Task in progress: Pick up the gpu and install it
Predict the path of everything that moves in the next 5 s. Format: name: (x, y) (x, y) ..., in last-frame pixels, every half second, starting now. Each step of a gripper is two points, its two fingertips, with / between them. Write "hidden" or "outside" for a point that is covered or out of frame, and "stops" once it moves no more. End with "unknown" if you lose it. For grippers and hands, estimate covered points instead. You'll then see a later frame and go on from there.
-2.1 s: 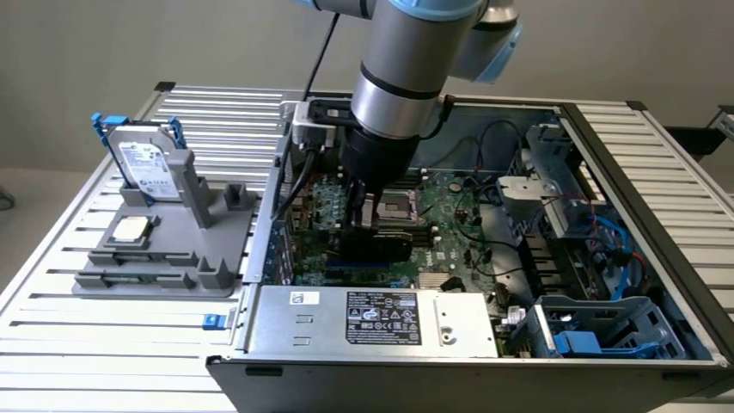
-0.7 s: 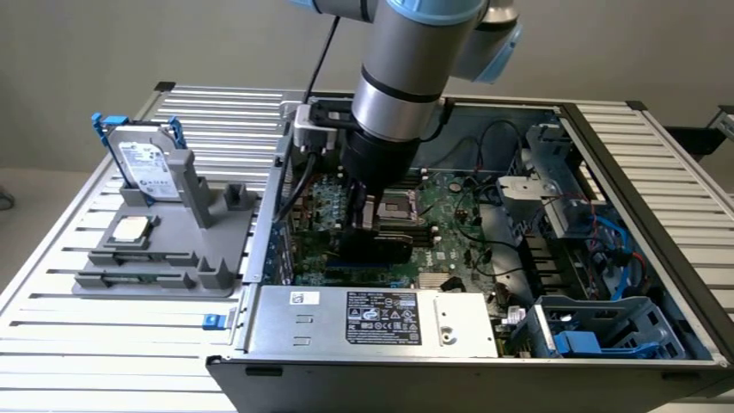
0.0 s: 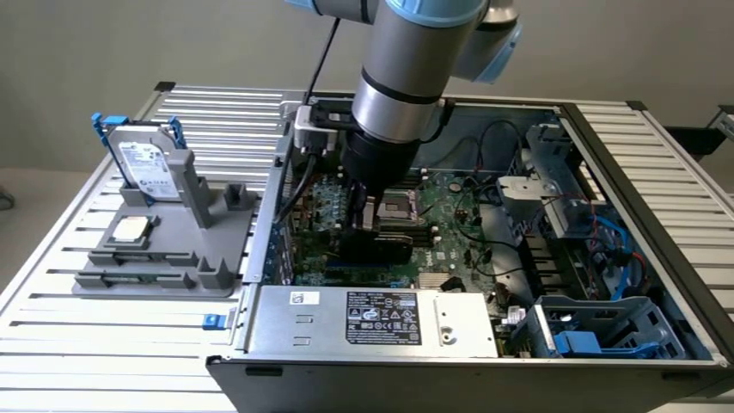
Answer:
gripper: (348, 234)/(348, 244) (348, 236)/(348, 246) (348, 237)/(348, 246) (348, 237)/(348, 247) (348, 237)/(348, 247) (348, 237)/(348, 247) (348, 237)/(348, 247) (348, 233)/(348, 251) (348, 226)/(348, 254) (349, 211)/(349, 252) (350, 203)/(350, 250)

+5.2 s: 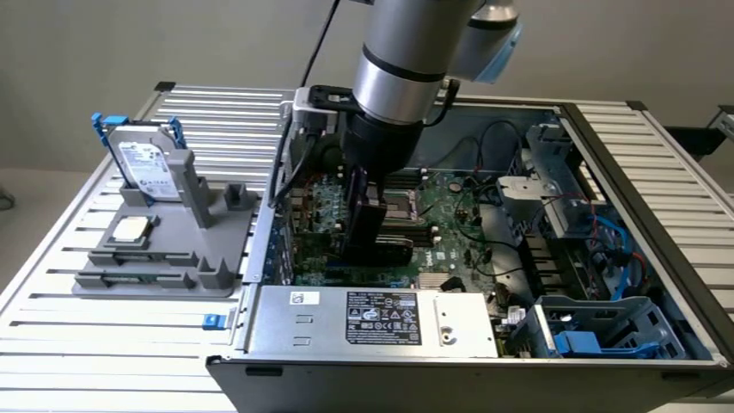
gripper: (350, 201)/(350, 248) (350, 198)/(350, 244) (350, 195)/(350, 242) (349, 194)/(351, 240) (350, 194)/(353, 240) (352, 195)/(356, 241) (353, 196)/(357, 242) (353, 196)/(357, 242) (353, 197)/(357, 240) (353, 202)/(355, 234) (352, 210)/(353, 228)

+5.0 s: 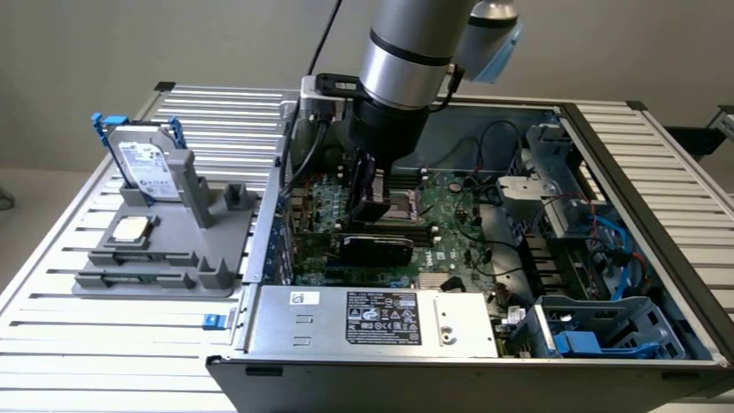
gripper: (352, 210)/(353, 228) (348, 216)/(349, 224) (338, 221)/(339, 222) (328, 224)/(328, 224) (319, 226)/(319, 227) (314, 228)/(314, 228) stops

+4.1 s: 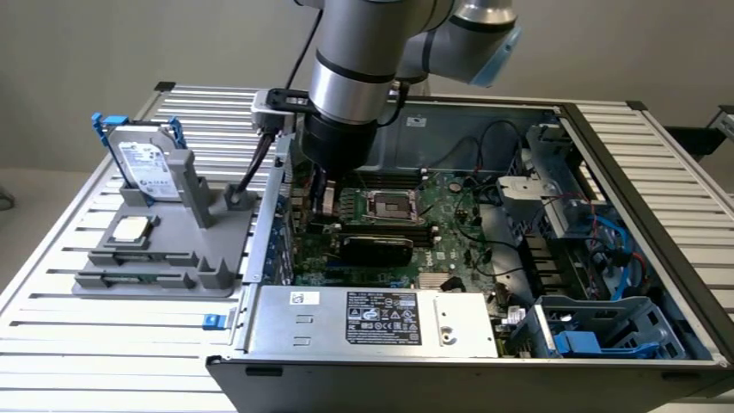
gripper: (314, 229)/(314, 230) (313, 231)/(313, 231) (313, 231)/(313, 231) (312, 231)/(312, 231) (311, 226)/(311, 227) (311, 225)/(311, 226) (311, 226)/(311, 226) (311, 227)/(311, 227) (314, 228)/(314, 228) (323, 228)/(323, 229) (331, 229)/(331, 229)

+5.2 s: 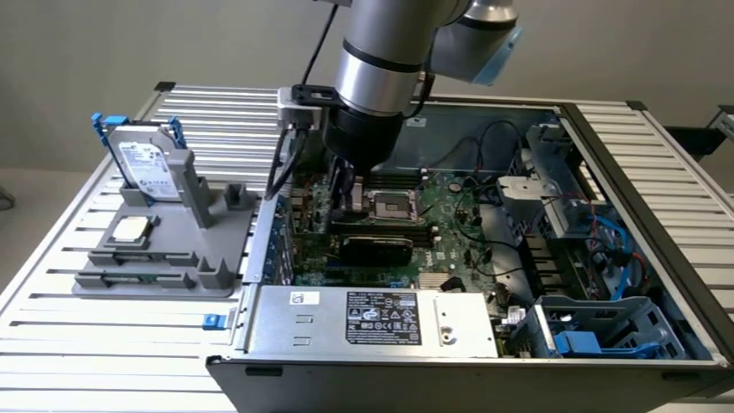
gripper: (333, 229)/(333, 229) (337, 229)/(337, 230) (338, 230)/(338, 230) (335, 230)/(335, 230) (326, 230)/(326, 230) (319, 230)/(319, 230) (313, 229)/(313, 230) (310, 228)/(310, 229) (310, 228)/(310, 228) (311, 228)/(311, 228) (318, 228)/(318, 228)

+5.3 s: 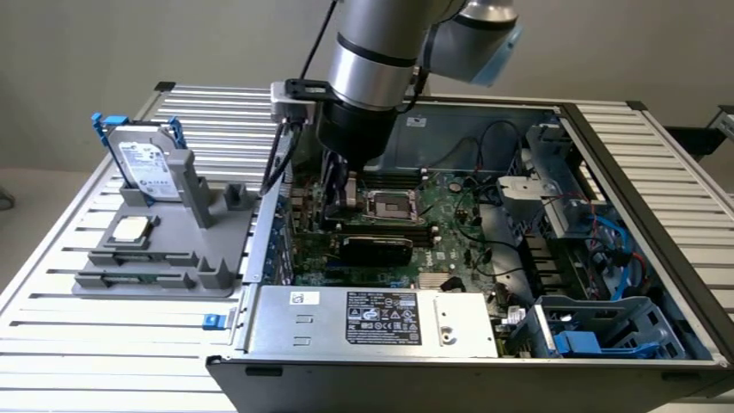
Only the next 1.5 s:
gripper: (326, 225)/(326, 225) (338, 215)/(338, 215) (349, 205)/(349, 205) (362, 199)/(362, 199)

